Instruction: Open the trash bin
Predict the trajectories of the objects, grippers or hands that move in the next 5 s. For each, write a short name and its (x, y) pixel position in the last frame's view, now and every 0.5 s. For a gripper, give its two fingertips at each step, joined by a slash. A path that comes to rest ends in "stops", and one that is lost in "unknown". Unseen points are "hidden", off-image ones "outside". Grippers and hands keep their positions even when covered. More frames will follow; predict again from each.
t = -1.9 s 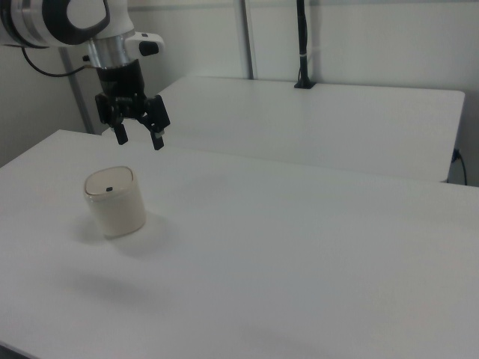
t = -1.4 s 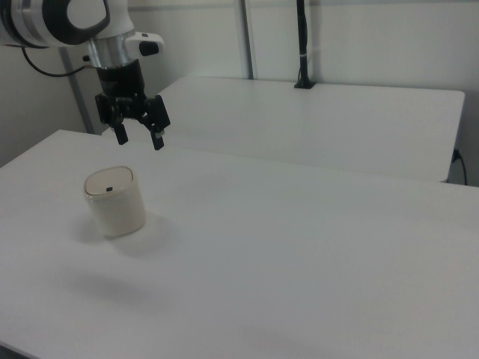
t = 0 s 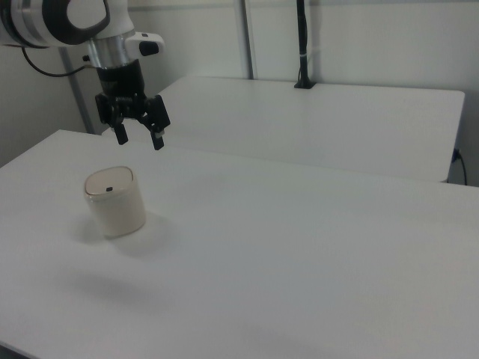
gripper: (159, 148)/(126, 143) (160, 148)/(127, 143) (163, 146)/(130, 141) (163, 146)/(130, 141) (163, 146)/(130, 141) (163, 146)/(130, 141) (163, 146)/(130, 141) (163, 146)/(130, 141) (162, 146)/(130, 141) (157, 150)/(139, 148) (151, 150)/(146, 150)

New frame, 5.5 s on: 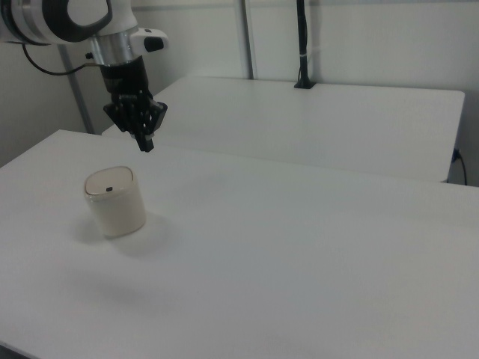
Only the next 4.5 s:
small cream trash bin with hinged lid: (115, 201) (115, 201) (115, 201) (115, 201) (115, 201) (115, 200) (114, 196) (113, 191) stops
gripper: (150, 150)/(146, 150) (142, 151)/(138, 151) (123, 158)/(119, 158) (112, 171)/(108, 171) (103, 178)/(99, 178) (108, 184)/(104, 184) (111, 178)/(107, 179) (135, 148)/(130, 148) (155, 142)/(143, 141) (165, 140)/(130, 138)

